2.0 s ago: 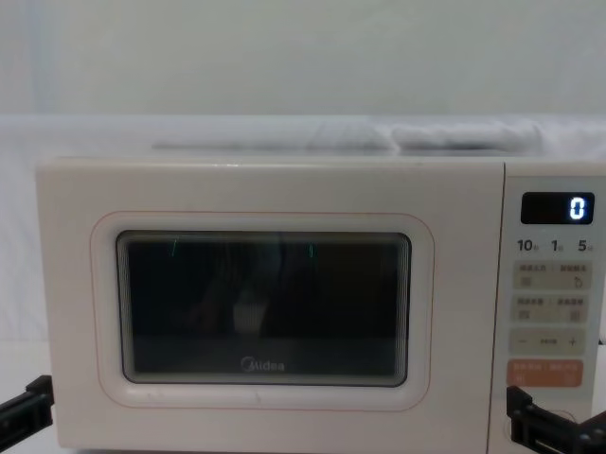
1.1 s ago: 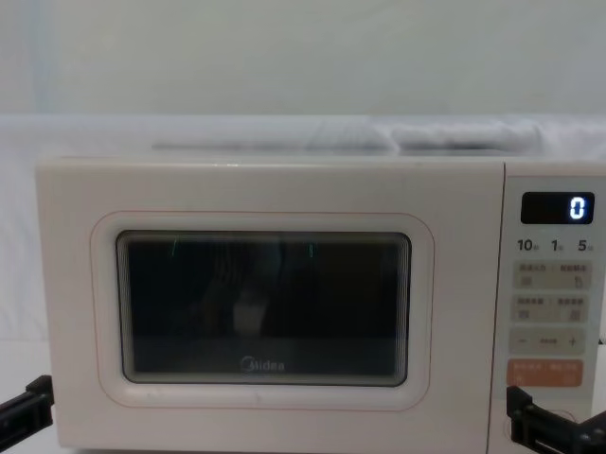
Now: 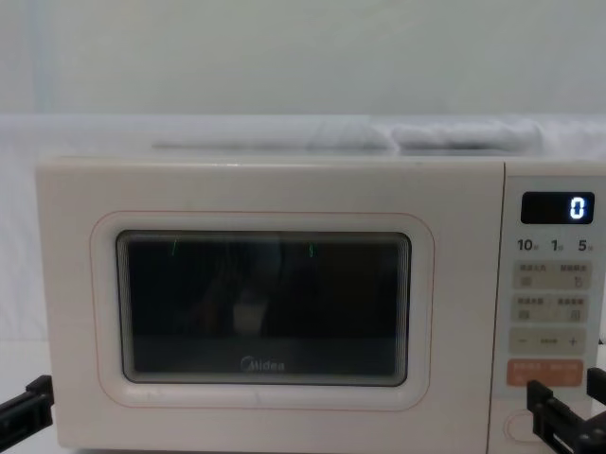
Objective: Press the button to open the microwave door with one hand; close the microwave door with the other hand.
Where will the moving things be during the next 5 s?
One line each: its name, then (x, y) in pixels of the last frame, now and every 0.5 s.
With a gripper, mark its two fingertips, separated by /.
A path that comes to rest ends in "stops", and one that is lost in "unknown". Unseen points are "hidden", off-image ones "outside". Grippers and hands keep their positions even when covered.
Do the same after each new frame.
right gripper: (533, 392)/(594, 379) (562, 390)/(578, 387) (567, 392)/(581, 389) (573, 393)/(584, 390) (566, 409)/(575, 407) (540, 439)/(550, 438) (527, 441)/(537, 440) (526, 435)/(535, 434) (533, 427)/(541, 426) (530, 426)/(539, 425) (524, 424)/(532, 423)

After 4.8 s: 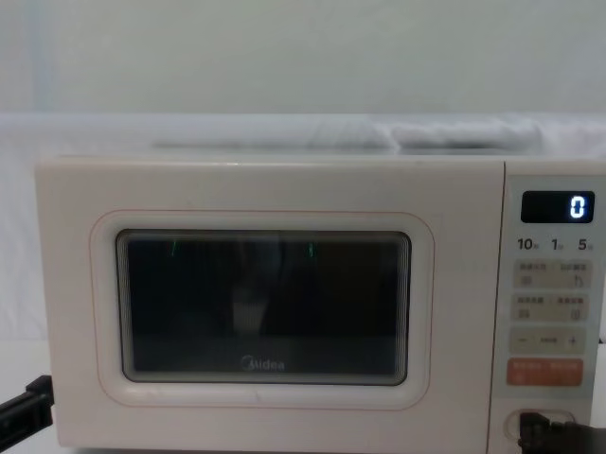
cream microwave door with window: (271, 305) (270, 305) (269, 305) (244, 316) (149, 322) (38, 322) stops
right gripper: (526, 425)/(534, 424) (521, 423)/(530, 422) (517, 422)/(525, 421) (514, 422)/(522, 422) (521, 427)/(530, 426) (536, 429)/(544, 428) (557, 408)/(566, 406) (588, 377)/(597, 375) outside outside outside

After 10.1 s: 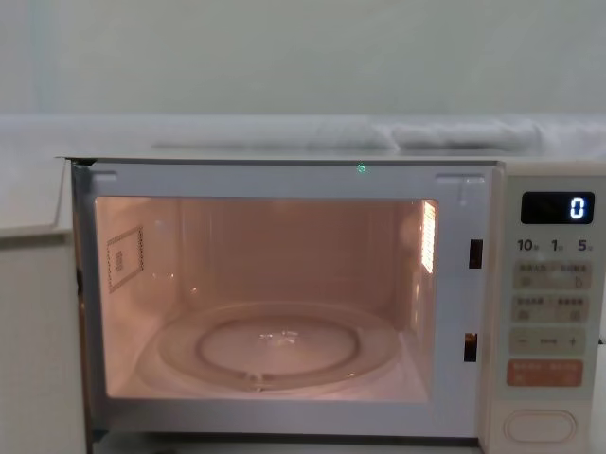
cream microwave door with window: (38, 322) (38, 322) (86, 323) (178, 324) (226, 320) (274, 315) (280, 311) (276, 308) (274, 307) stops
left gripper: outside outside outside (123, 239)/(114, 234) (215, 231)/(207, 227) (307, 224)/(299, 219) (355, 213)/(347, 209) (367, 209)/(359, 206) (369, 207)/(361, 203) stops

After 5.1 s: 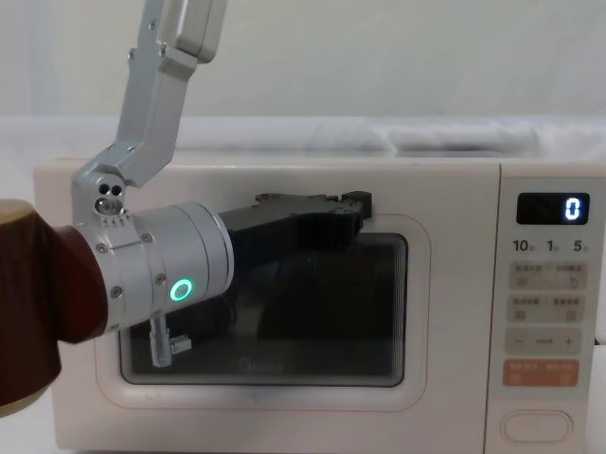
left gripper: (366, 205)/(359, 202) (405, 196)/(399, 192) (311, 241)/(301, 236) (121, 290)/(111, 286) outside outside outside outside outside (12, 417)/(0, 416) (17, 419)/(0, 416)

